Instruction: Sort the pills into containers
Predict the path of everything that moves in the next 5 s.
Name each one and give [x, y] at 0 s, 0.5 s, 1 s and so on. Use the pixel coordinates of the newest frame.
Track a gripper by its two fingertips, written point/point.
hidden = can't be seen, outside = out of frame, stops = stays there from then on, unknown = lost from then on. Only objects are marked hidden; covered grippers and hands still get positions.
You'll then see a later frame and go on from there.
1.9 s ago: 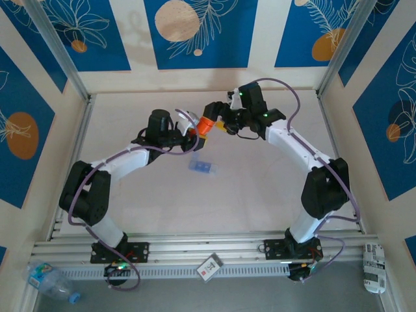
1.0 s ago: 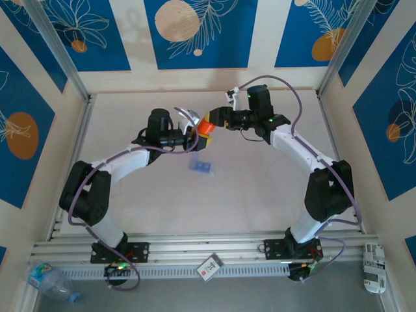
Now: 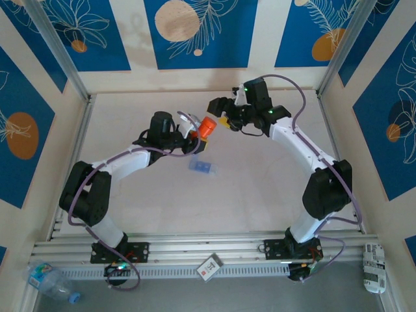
robot's right gripper: [207, 111]/[219, 120] [205, 120]/[213, 126] [207, 119]/[213, 121] [216, 106]/[226, 112] [204, 115]/[216, 124] [205, 118]/[212, 122] [204, 120]/[211, 120] [211, 109]/[222, 116] [203, 114]/[215, 123] [203, 117]/[210, 122] [209, 116]/[214, 117]

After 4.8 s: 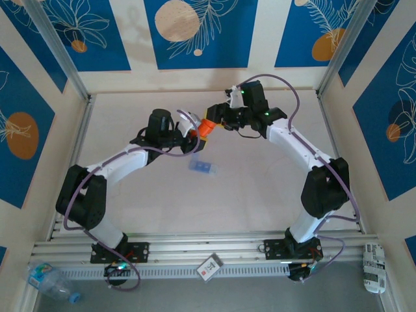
robot's right gripper: [205, 116]/[212, 120] [212, 118]/[215, 118] [210, 118]/[218, 117] [215, 106]/[227, 115] [205, 116]/[218, 125] [203, 113]/[214, 120] [204, 117]/[211, 121] [208, 118]/[213, 117] [206, 121]/[214, 119] [214, 110]/[226, 119] [207, 113]/[219, 123]

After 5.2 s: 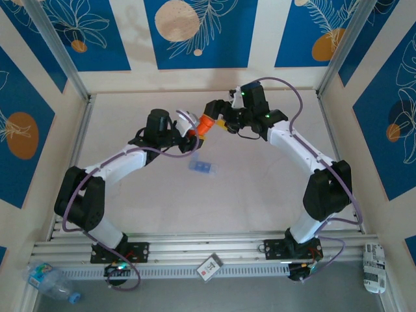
orange bottle cap: [207, 120] [207, 122] [208, 122] [208, 120] [208, 117] [207, 115] [207, 116] [207, 118] [210, 118] [217, 116] [234, 128]
robot's left gripper: [199, 129]/[205, 138] [199, 130]/[206, 139] [200, 131]/[206, 140] [207, 132]/[210, 140] [207, 133]/[209, 140] [199, 126]/[204, 134] [196, 124]/[203, 134] [197, 126]/[204, 135] [197, 126]/[204, 135] [203, 130]/[206, 138] [199, 131]/[203, 139]
robot's right gripper: [204, 113]/[216, 122] [201, 116]/[210, 123] [204, 117]/[211, 121] [211, 117]/[215, 116] [209, 119]/[213, 117] [213, 106]/[224, 111] [206, 108]/[219, 118] [201, 111]/[213, 120] [203, 113]/[210, 118] [213, 109]/[219, 106] [229, 124]/[238, 126]

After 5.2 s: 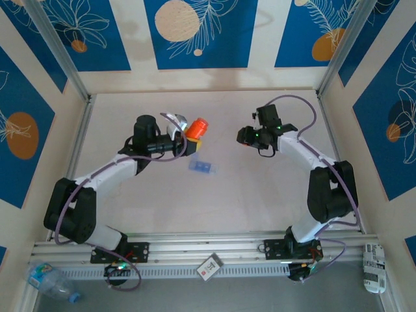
orange pill bottle: [192, 135] [188, 136] [182, 133] [179, 138] [175, 148] [177, 153] [178, 153] [179, 156] [179, 160] [180, 163] [182, 164]
orange bottle cap: [246, 141] [253, 157] [248, 159] [248, 155] [248, 155] [248, 155] [248, 155] hidden hidden hidden hidden
robot's left gripper: [195, 134]/[200, 142] [189, 137]/[196, 143] [182, 133]/[190, 139] [178, 137]/[187, 142] [174, 149]/[183, 154] [176, 156]/[185, 161] [176, 157]/[185, 162] [176, 157]/[185, 162] [177, 164]/[186, 168] [178, 168]/[186, 173] [179, 171]/[187, 176]
robot's right gripper: [240, 138]/[250, 141] [249, 154]/[259, 157] [243, 155]/[263, 162] [237, 143]/[256, 150] [221, 156]/[227, 158] [214, 159]/[218, 160] [213, 162]/[217, 162] [211, 165]/[215, 166] [212, 159]/[224, 161] [211, 168]/[224, 167] [212, 170]/[225, 169]

